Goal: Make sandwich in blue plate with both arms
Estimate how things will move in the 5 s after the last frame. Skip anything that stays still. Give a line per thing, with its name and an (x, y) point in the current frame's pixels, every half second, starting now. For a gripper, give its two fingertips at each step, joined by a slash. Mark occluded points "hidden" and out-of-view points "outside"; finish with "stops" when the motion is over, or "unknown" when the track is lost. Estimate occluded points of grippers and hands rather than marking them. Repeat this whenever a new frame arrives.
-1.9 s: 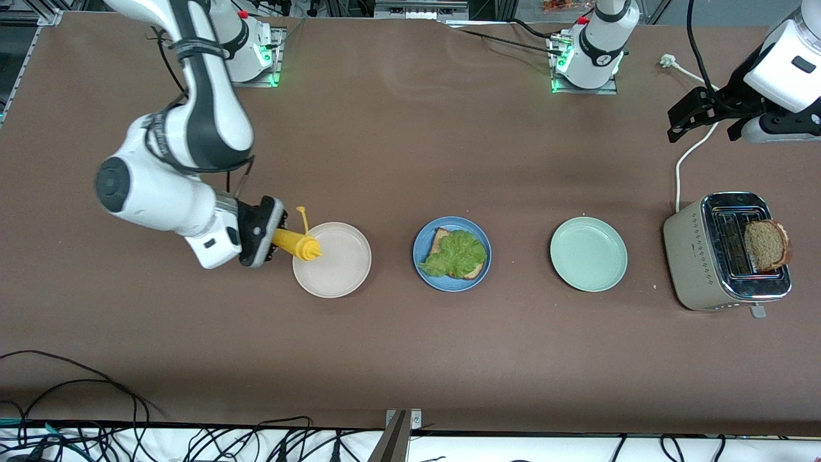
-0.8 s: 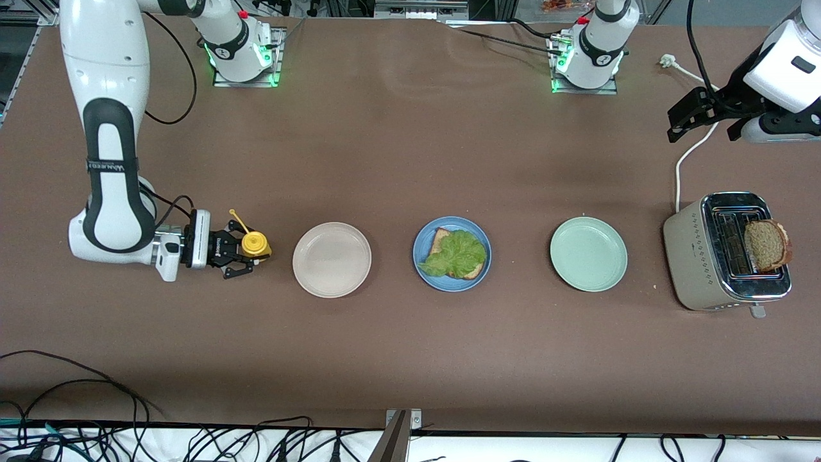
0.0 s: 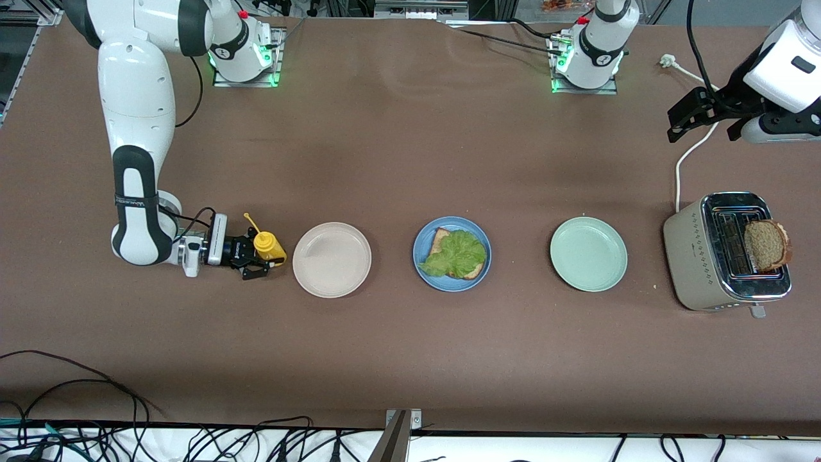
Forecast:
robot's left gripper: (672, 136)/(727, 135) (672, 136)/(727, 135) (672, 136)/(727, 135) (672, 136)/(727, 135) (670, 136)/(725, 134) (669, 133)/(724, 132) (669, 133)/(724, 132) (669, 132)/(724, 131) (668, 132)/(724, 131) (723, 153)/(774, 144) (769, 208)/(819, 201)
robot's right gripper: (285, 260)/(286, 253) (275, 271)/(277, 247) (240, 276)/(243, 244) (207, 269)/(210, 233) (188, 259)/(196, 221) (163, 237)/(184, 203) (141, 212)/(177, 193) (106, 192)/(152, 185) (79, 185)/(130, 179) (77, 185)/(128, 180) (62, 179)/(114, 175)

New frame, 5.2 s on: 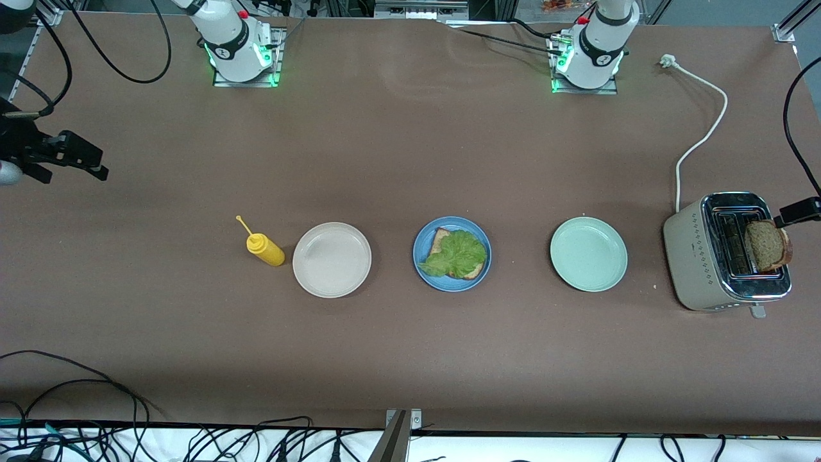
brown bread slice: (763, 245) (763, 245) (763, 245) (762, 245) (767, 241) (745, 231) (634, 227) (560, 225) (487, 223) (446, 229) (447, 242)
robot's left gripper: (777, 222)/outside (773, 236)/(813, 232) (757, 244)/(790, 241) (762, 240)/(769, 239) (778, 233)/(782, 232) (769, 217)/(774, 218) (637, 210)/(641, 212) (517, 207)/(519, 209) (471, 219)/(472, 221) (461, 226)/(462, 227) (465, 239)/(466, 241)
robot's right gripper: (51, 179)/(103, 176) (43, 178)/(95, 176) (41, 177)/(93, 176) (33, 176)/(86, 175) (28, 173)/(81, 173) (28, 173)/(81, 172) (28, 172)/(81, 172) (28, 172)/(81, 172) (19, 171)/(72, 171) stops

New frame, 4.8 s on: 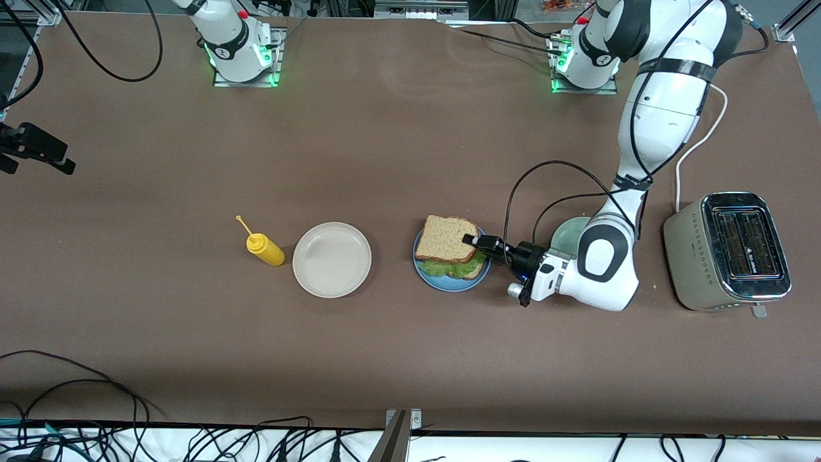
robot's left gripper: (464, 237)/(465, 238) (465, 243)/(466, 245) (474, 244)/(480, 255) (509, 243)/(524, 264) (548, 241)/(572, 268) (580, 214)/(614, 241) (623, 167)/(672, 185) (681, 146)/(736, 159) (681, 137)/(734, 146) stops

